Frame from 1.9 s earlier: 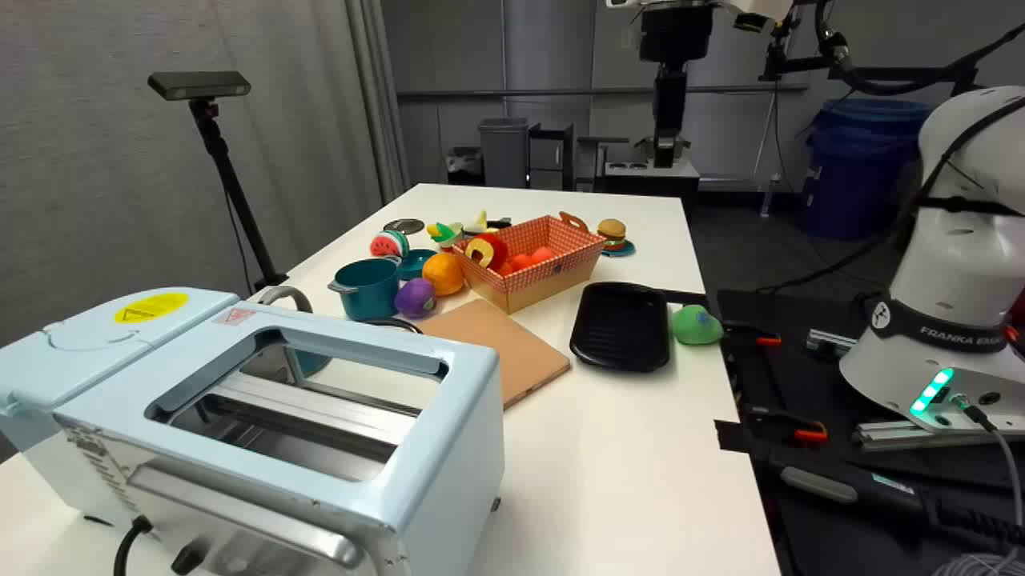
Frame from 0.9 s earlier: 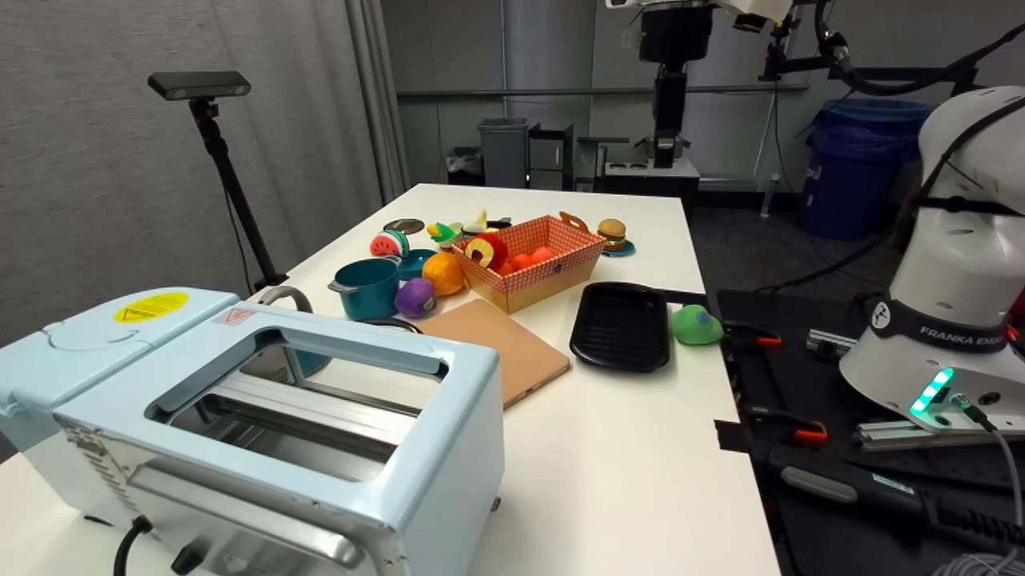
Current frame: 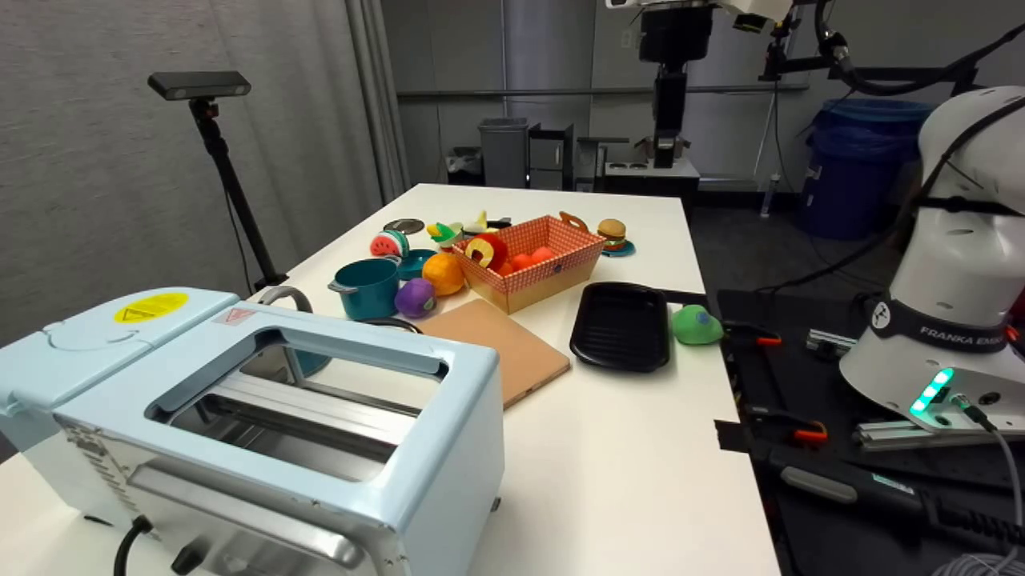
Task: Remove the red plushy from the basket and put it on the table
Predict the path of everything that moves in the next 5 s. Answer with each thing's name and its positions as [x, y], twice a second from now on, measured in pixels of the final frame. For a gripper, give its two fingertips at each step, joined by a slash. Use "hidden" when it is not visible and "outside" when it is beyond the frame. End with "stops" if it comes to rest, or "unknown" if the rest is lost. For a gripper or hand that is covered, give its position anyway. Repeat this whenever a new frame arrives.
gripper: [660, 148]/[662, 166] [660, 148]/[662, 166] [658, 157]/[660, 177] [622, 179]/[621, 202] [584, 177]/[575, 196] [558, 165]/[540, 176] [530, 166]/[507, 175] [520, 170]/[498, 177] [525, 176]/[505, 182] [530, 193]/[510, 200] [520, 202]/[500, 210]

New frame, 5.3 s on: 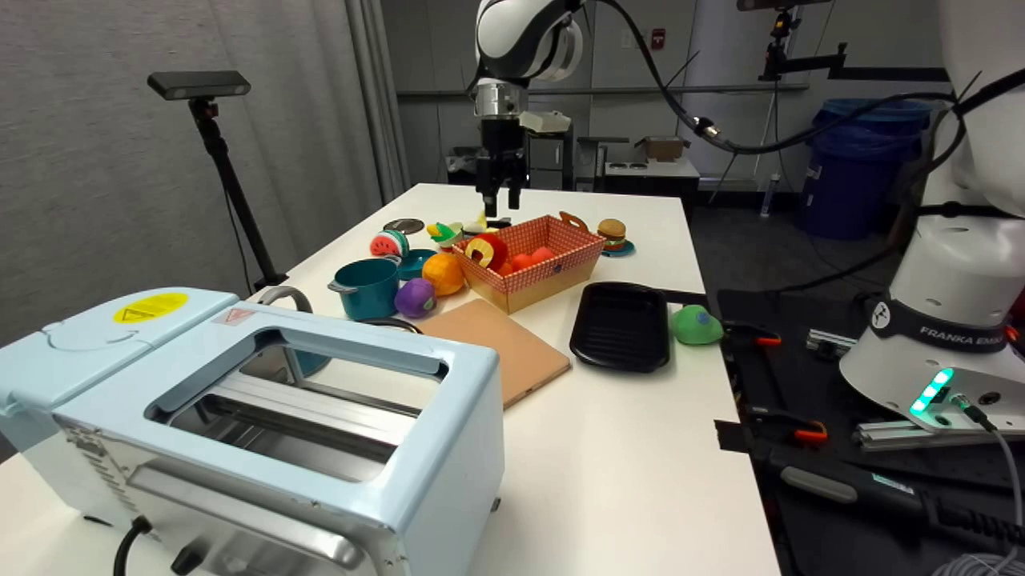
red plush tomato: [489, 251] [489, 251] [489, 251] [489, 252] [487, 252] [485, 251] [484, 251] [483, 253] [481, 253] [490, 257] [521, 276]
gripper: [514, 208]/[493, 216] [510, 219]/[490, 228] [514, 223]/[493, 232] [517, 226]/[496, 235] [507, 237]/[486, 246] [498, 241]/[478, 250] [494, 240]/[473, 248] [488, 246]/[474, 252] [480, 250]/[474, 252] [485, 251]/[481, 253] [514, 273]/[512, 277]

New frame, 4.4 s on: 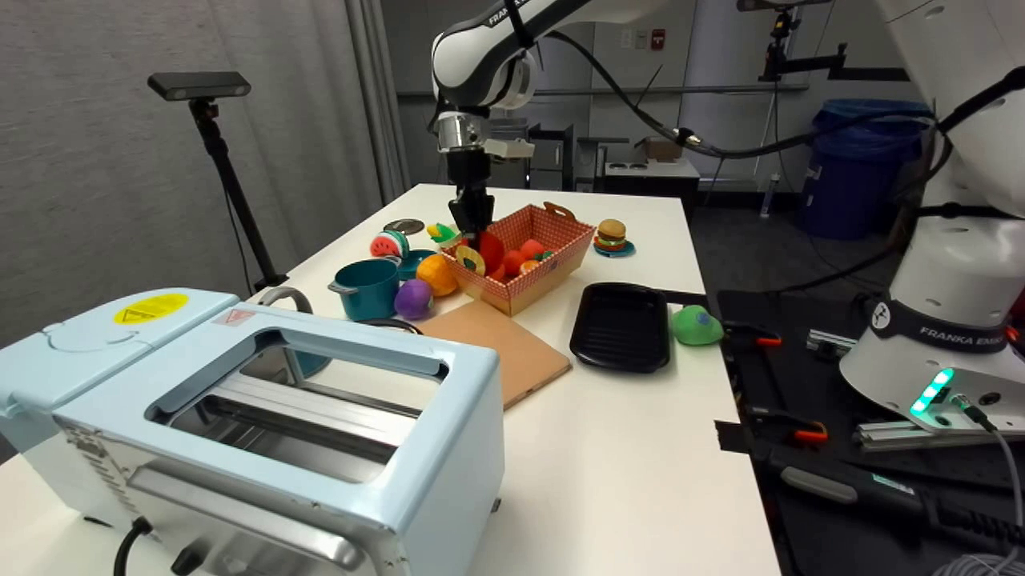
red plush tomato: [484, 253] [515, 272] [546, 292] [575, 311] [573, 336] [540, 478] hidden hidden hidden hidden hidden
red checkered basket: [519, 258] [527, 262] [534, 266] [541, 270] stops
yellow plush pineapple ring: [469, 261] [484, 264] [499, 266] [512, 269] stops
gripper: [482, 249]/[478, 251] [507, 267]/[503, 271] [546, 297]/[546, 303] [572, 302]/[573, 309] [574, 293]/[576, 314] [579, 287]/[582, 313] [588, 292]/[593, 317] stops

